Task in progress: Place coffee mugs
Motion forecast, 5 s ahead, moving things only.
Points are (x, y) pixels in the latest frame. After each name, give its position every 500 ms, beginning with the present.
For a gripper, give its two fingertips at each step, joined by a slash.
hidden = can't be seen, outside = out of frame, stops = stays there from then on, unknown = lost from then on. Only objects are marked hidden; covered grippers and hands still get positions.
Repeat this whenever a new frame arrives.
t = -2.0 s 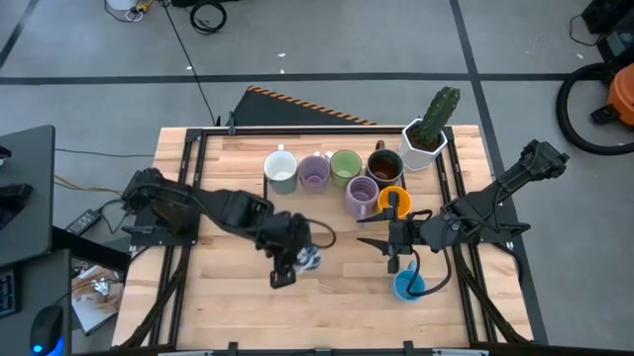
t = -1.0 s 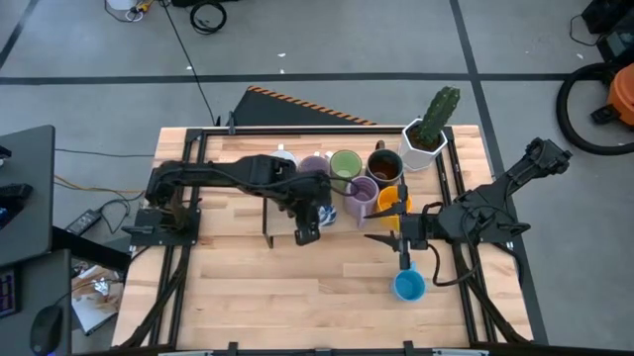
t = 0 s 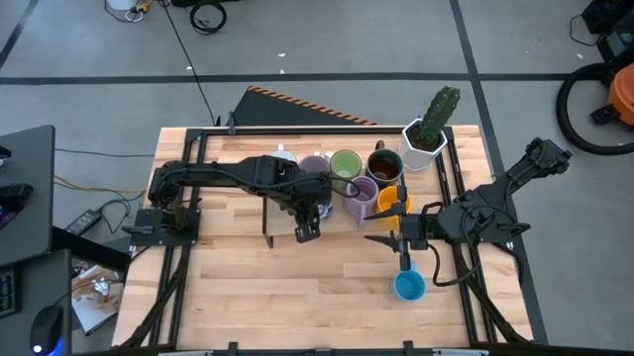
robot's left gripper: (315, 212)/(315, 214) (316, 206)/(318, 213) (324, 205)/(326, 213) (330, 197)/(333, 205) (340, 205)/(341, 215) (324, 229)/(323, 238) (304, 235)/(304, 244) (308, 212)/(310, 222) (314, 213)/(317, 222) (313, 234)/(313, 243) (307, 244)/(307, 253)
robot's right gripper: (364, 237)/(363, 220) (364, 238)/(363, 221) (365, 240)/(363, 223) (365, 240)/(363, 223) (366, 243)/(364, 225) (369, 250)/(367, 232) (368, 248)/(366, 230) (368, 248)/(366, 230) (368, 248)/(366, 230) (362, 248)/(360, 231) (364, 266)/(362, 249)

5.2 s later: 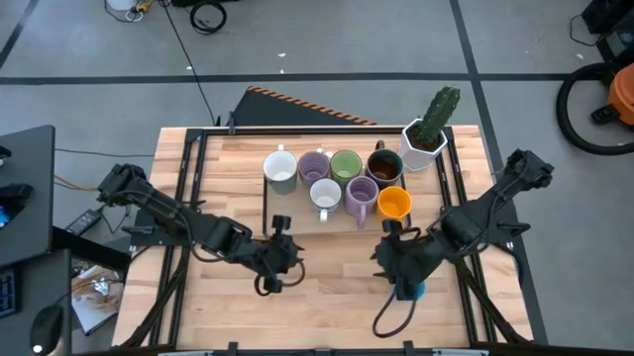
light blue mug: (408, 284) (408, 284) (408, 284) hidden (400, 278) (381, 279) (363, 280) (351, 283) (354, 290) stops
robot's left gripper: (305, 249)/(304, 258) (299, 261)/(297, 269) (301, 254)/(299, 262) (302, 250)/(300, 258) (308, 247)/(307, 256) (307, 240)/(305, 248) (303, 249)/(300, 258) (303, 245)/(301, 253) (304, 254)/(301, 262) (305, 263)/(303, 271) (307, 268)/(305, 277)
robot's right gripper: (373, 276)/(371, 260) (407, 298)/(408, 284) (400, 306)/(403, 294) (394, 299)/(399, 289) (396, 298)/(397, 296) (389, 299)/(389, 296) (370, 296)/(369, 294) (358, 300)/(357, 298) (363, 303)/(362, 300) stops

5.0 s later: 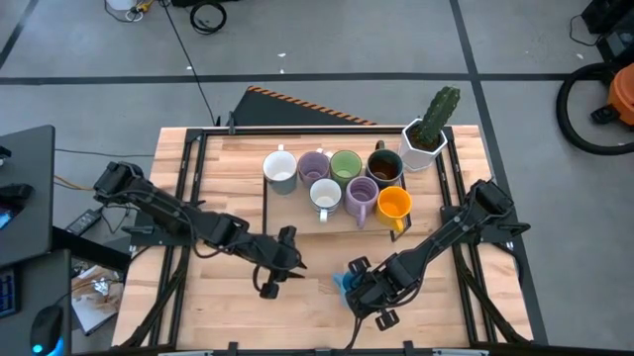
light blue mug: (354, 290) (355, 286) (356, 283) (354, 281) (354, 280) (353, 280) (352, 280) (350, 281) (345, 284) (338, 288) (337, 288)
robot's left gripper: (307, 268)/(305, 277) (309, 268)/(308, 276) (318, 268)/(316, 281) (315, 280)/(311, 293) (312, 281)/(308, 294) (310, 280)/(306, 293) (313, 273)/(309, 286) (315, 270)/(312, 283) (317, 271)/(313, 285) (316, 275)/(313, 289) (321, 274)/(319, 286)
robot's right gripper: (364, 303)/(362, 299) (365, 299)/(363, 295) (362, 297)/(357, 288) (366, 299)/(359, 284) (372, 289)/(367, 273) (380, 289)/(379, 271) (382, 297)/(382, 279) (371, 294)/(371, 276) (360, 295)/(360, 277) (354, 297)/(352, 279) (353, 299)/(351, 281)

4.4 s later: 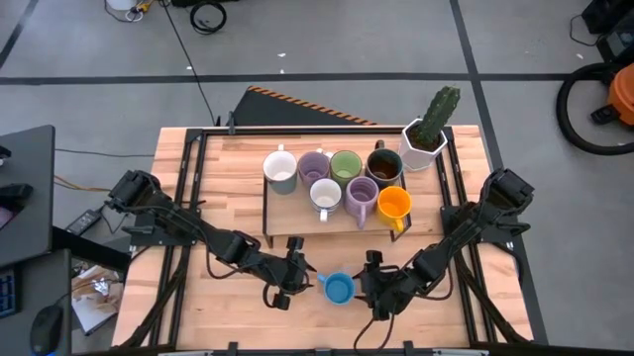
light blue mug: (338, 288) (337, 288) (337, 289) (337, 292) (337, 294) (337, 294) (335, 292) (333, 290) (331, 287) (323, 282) (306, 264)
robot's left gripper: (317, 272)/(314, 285) (321, 272)/(318, 284) (322, 276)/(318, 288) (322, 284)/(318, 296) (319, 288)/(316, 299) (322, 287)/(320, 299) (322, 286)/(320, 298) (320, 290)/(319, 294) (315, 288)/(315, 291) (310, 280)/(310, 283) (292, 271)/(293, 274)
robot's right gripper: (354, 296)/(352, 279) (353, 299)/(351, 281) (354, 299)/(352, 281) (356, 298)/(353, 280) (363, 290)/(361, 272) (366, 292)/(363, 273) (367, 292)/(364, 274) (370, 294)/(366, 275) (368, 293)/(364, 274) (368, 293)/(364, 274) (373, 290)/(368, 271)

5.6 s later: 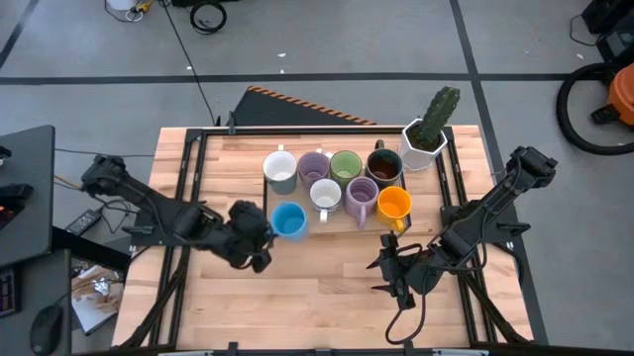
light blue mug: (289, 222) (286, 205) (285, 206) (284, 207) (284, 207) (284, 207) (284, 207) (285, 207) (286, 209) (290, 211) (291, 211)
robot's left gripper: (276, 233)/(277, 236) (273, 214)/(275, 217) (271, 217)/(274, 221) (270, 219)/(276, 230) (263, 219)/(267, 231) (256, 226)/(259, 240) (259, 226)/(263, 240) (265, 221)/(269, 234) (273, 229)/(277, 242) (283, 233)/(285, 247) (289, 235)/(292, 249)

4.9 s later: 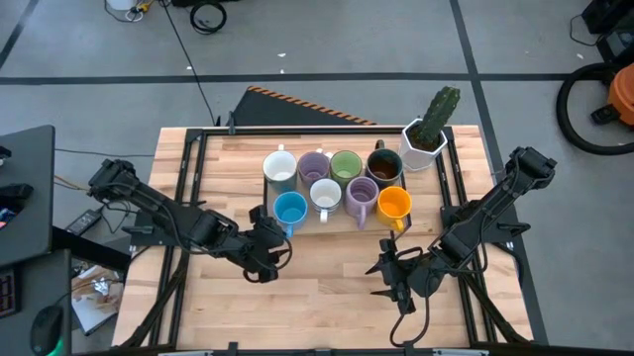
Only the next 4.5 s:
robot's left gripper: (289, 235)/(291, 249) (290, 228)/(294, 242) (290, 224)/(294, 237) (290, 233)/(292, 247) (297, 241)/(298, 255) (298, 233)/(300, 247) (296, 229)/(297, 244) (288, 236)/(286, 251) (266, 226)/(264, 240) (256, 224)/(253, 237)
robot's right gripper: (371, 294)/(366, 275) (371, 294)/(366, 275) (371, 294)/(366, 275) (371, 294)/(366, 275) (370, 294)/(365, 275) (370, 295)/(365, 276) (381, 293)/(374, 273) (410, 280)/(398, 260) (416, 255)/(406, 237) (421, 252)/(411, 234)

